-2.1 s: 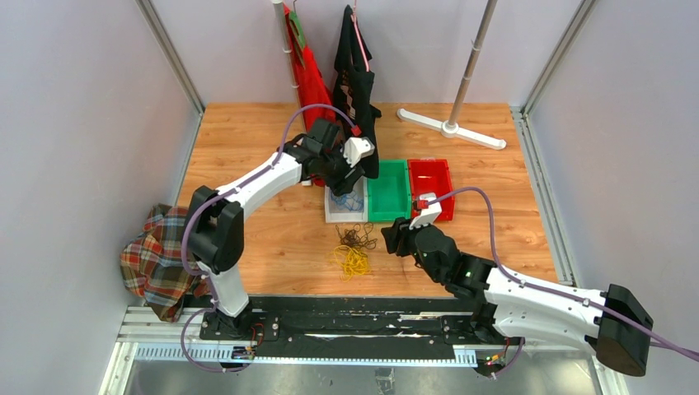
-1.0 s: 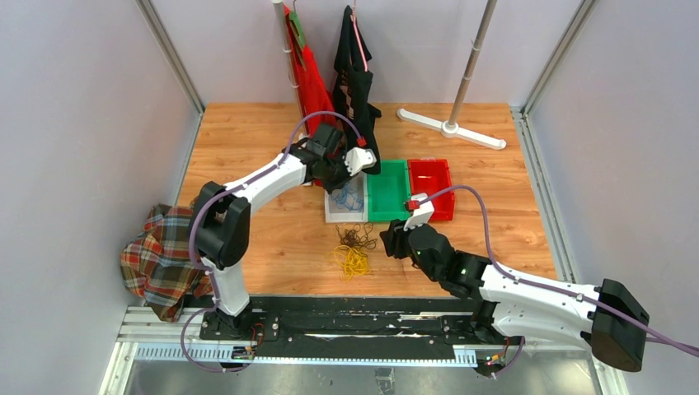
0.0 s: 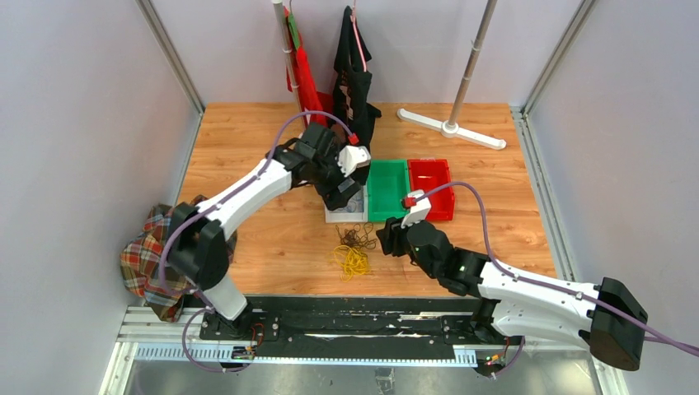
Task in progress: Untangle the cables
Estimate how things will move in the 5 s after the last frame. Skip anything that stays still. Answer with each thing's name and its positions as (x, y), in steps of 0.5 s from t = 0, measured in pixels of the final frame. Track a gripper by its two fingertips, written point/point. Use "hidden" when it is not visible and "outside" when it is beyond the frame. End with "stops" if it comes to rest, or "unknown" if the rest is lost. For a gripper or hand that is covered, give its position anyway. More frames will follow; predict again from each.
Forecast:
yellow cable: (353, 259) (353, 259) (347, 253) (341, 247) (337, 242) (337, 239) (343, 225) (340, 202) (307, 159) (243, 127) (247, 144)
yellow cable: (354, 262) (354, 262) (348, 257) (341, 251) (338, 247) (339, 247) (349, 250) (365, 261) (367, 256) (358, 242) (346, 248)
short yellow cable: (354, 265) (354, 265) (348, 261) (341, 255) (338, 251) (341, 250) (353, 255) (369, 270) (372, 265) (361, 248) (347, 251)
robot's left gripper: (334, 180)/(346, 205) (325, 232)/(334, 249) (336, 247)/(340, 251) (335, 226)/(335, 226) (329, 221)/(329, 221) (332, 217)/(332, 217) (331, 186)/(331, 186) (311, 151)/(311, 151) (242, 75)/(242, 75) outside outside
robot's right gripper: (378, 231)/(391, 226) (378, 244)/(392, 238) (378, 248)/(390, 243) (359, 242)/(376, 233) (335, 231)/(352, 219) (323, 227)/(337, 217) (338, 245)/(348, 238) (351, 253)/(360, 248) (354, 256)/(364, 251) stops

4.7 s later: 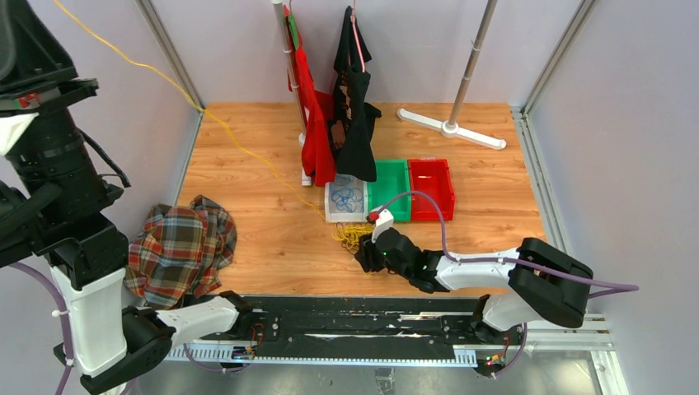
yellow cable: (218, 123) (267, 158) (302, 236) (319, 252) (332, 250) (344, 248) (333, 249) (327, 248) (325, 247) (329, 243) (333, 231)
yellow cable: (353, 236) (341, 257) (339, 258) (341, 255) (344, 252) (348, 249) (332, 250) (326, 250) (324, 250) (328, 247) (344, 248)
short yellow cable: (355, 239) (341, 260) (339, 260) (341, 258) (345, 255) (349, 253) (333, 252) (326, 253) (324, 253) (328, 250) (348, 255)
dark brown cable: (355, 242) (353, 238) (352, 239) (352, 240) (352, 241) (352, 242) (346, 246) (343, 248) (341, 249) (342, 247) (345, 245)
robot's left gripper: outside (166, 38)/(166, 38) (265, 157)/(267, 159) (283, 218)/(285, 250) (308, 262)/(301, 286) (309, 261)/(309, 262) (322, 233)/(322, 233) (320, 238)/(320, 238) (321, 239)/(321, 239) (321, 234)/(321, 234) (296, 193)/(296, 193)
robot's right gripper: (355, 255)/(365, 250) (358, 255)/(369, 249) (357, 249)/(369, 242) (355, 247)/(367, 241) (356, 246)/(367, 240) (357, 243)/(367, 237) (341, 253)/(355, 241) (332, 244)/(346, 232) (329, 238)/(339, 230) (337, 237)/(339, 236) (366, 252)/(367, 252)

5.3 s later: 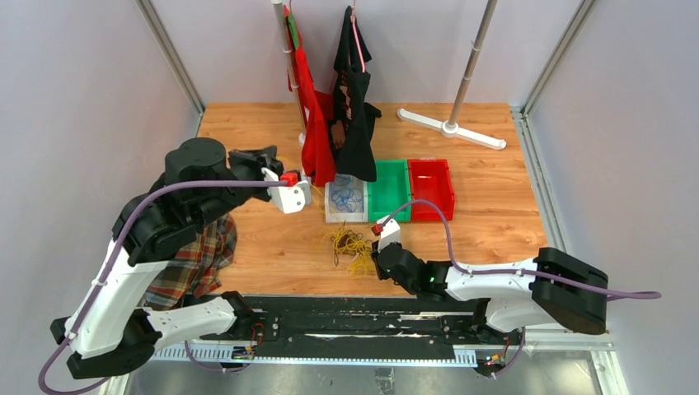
yellow cable: (334, 224) (296, 172) (281, 162) (274, 147) (229, 110) (220, 115) (292, 157) (343, 166) (373, 173) (400, 183) (426, 182)
yellow cable: (353, 249) (349, 249) (341, 252) (330, 256) stops
short yellow cable: (359, 259) (353, 258) (341, 257) (330, 259) stops
robot's left gripper: (275, 148)/(275, 148) (234, 67)/(234, 67) (237, 51)/(237, 51) (240, 53)/(240, 53) (202, 23)/(202, 23) (139, 1)/(139, 1) (282, 101)/(282, 101) (337, 115)/(337, 115) (347, 119)/(347, 119) (379, 142)/(379, 142) (442, 145)/(442, 145)
robot's right gripper: (372, 255)/(373, 255) (374, 255)/(377, 253) (365, 249)/(382, 239) (300, 231)/(316, 214) (298, 238)/(304, 232) (318, 254)/(330, 243) (318, 211)/(336, 189) (325, 215)/(343, 191) (355, 189)/(356, 188) (395, 164)/(396, 163) (444, 142)/(445, 142)

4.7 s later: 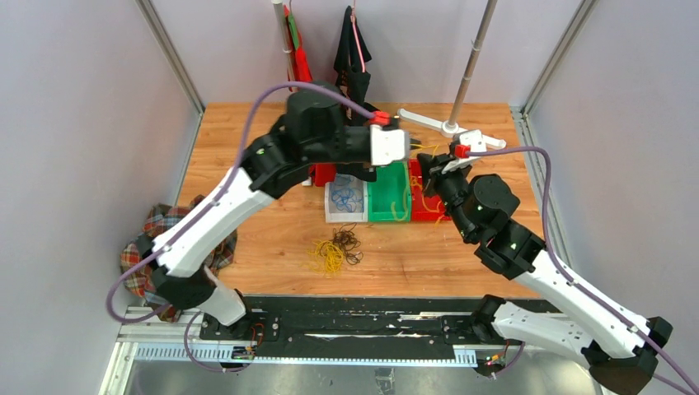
yellow cable: (418, 183) (431, 182) (435, 182) (433, 184) (431, 185) stops
robot's left gripper: (420, 146)/(420, 146) (449, 142)/(449, 142) (441, 135)/(441, 135) (453, 141)/(453, 141) (431, 139)/(431, 139) (432, 158)/(432, 158) (435, 173)/(435, 173) (426, 191)/(427, 205) (428, 166)/(429, 197) (334, 192)/(339, 216) (319, 230)/(323, 241)
robot's right gripper: (419, 154)/(419, 153) (446, 139)/(447, 139) (431, 146)/(438, 146) (445, 165)/(467, 172) (455, 182)/(477, 191) (456, 175)/(473, 182) (475, 177)/(491, 187) (473, 179)/(490, 188) (468, 176)/(485, 186) (426, 187)/(441, 190) (382, 219)/(393, 217)

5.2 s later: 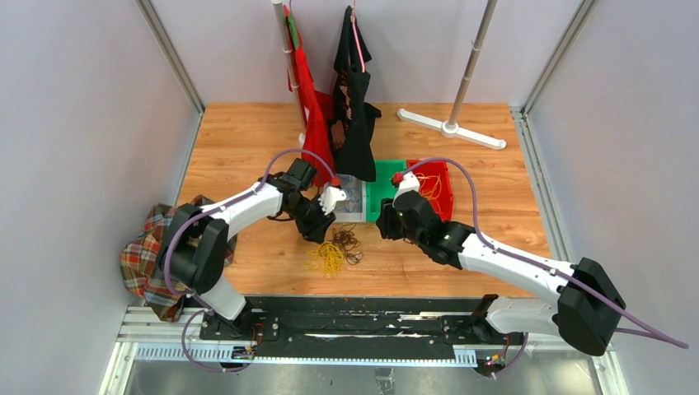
yellow cable: (329, 256) (329, 256) (329, 256) (326, 251) (326, 234) (321, 211) (304, 185) (239, 146) (174, 106) (263, 140) (290, 172)
short yellow cable: (329, 259) (329, 259) (329, 259) (329, 257) (333, 244) (339, 229) (331, 218) (255, 192) (178, 167) (287, 202) (310, 232)
dark brown cable: (346, 244) (346, 244) (346, 244) (347, 245) (350, 248) (359, 250) (369, 251) (371, 256) (374, 260) stops
robot's left gripper: (320, 233)/(323, 241) (320, 233)/(322, 241) (312, 237)/(315, 254) (310, 246)/(310, 246) (307, 225)/(307, 225) (293, 183)/(293, 183) (272, 145)/(272, 145) (224, 77)/(224, 77) outside (221, 65)/(221, 65) (264, 108)/(264, 108)
robot's right gripper: (377, 222)/(387, 219) (374, 225)/(382, 222) (363, 230)/(374, 226) (346, 231)/(356, 226) (346, 243)/(349, 241) (368, 246)/(368, 246) (374, 247)/(375, 247) (380, 252)/(381, 252) (381, 258)/(384, 256) (348, 232)/(367, 218) (316, 206)/(334, 187)

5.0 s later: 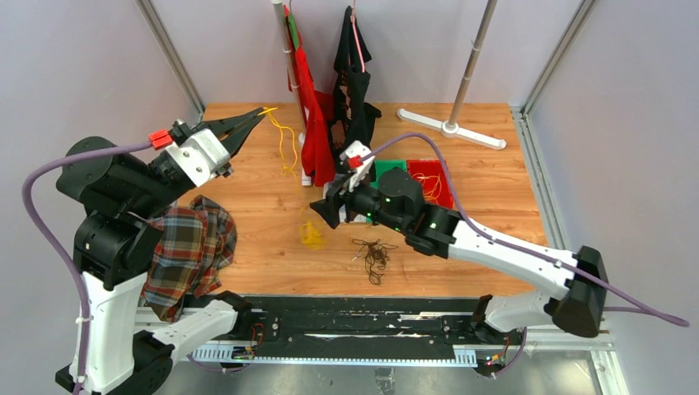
yellow cable: (293, 175) (283, 175) (261, 156) (238, 137) (218, 121) (210, 127) (248, 140) (288, 158) (294, 164) (303, 172) (343, 190)
short yellow cable: (312, 235) (287, 232) (304, 247) (320, 262) (336, 275) (338, 279) stops
robot's left gripper: (267, 109)/(267, 109) (268, 110)/(268, 110) (263, 105)/(263, 105) (235, 72)/(235, 72) outside outside (221, 66)/(221, 66) (271, 82)/(271, 82) (271, 84)/(271, 84) (277, 102)/(277, 102) (367, 179)/(367, 179)
robot's right gripper: (310, 205)/(329, 185) (284, 216)/(300, 195) (287, 207)/(291, 203) (301, 232)/(302, 232) (317, 252)/(318, 251) (319, 259)/(328, 250) (301, 218)/(316, 198) (303, 219)/(317, 199) (301, 212)/(318, 193) (314, 196)/(314, 195) (371, 174)/(372, 173)

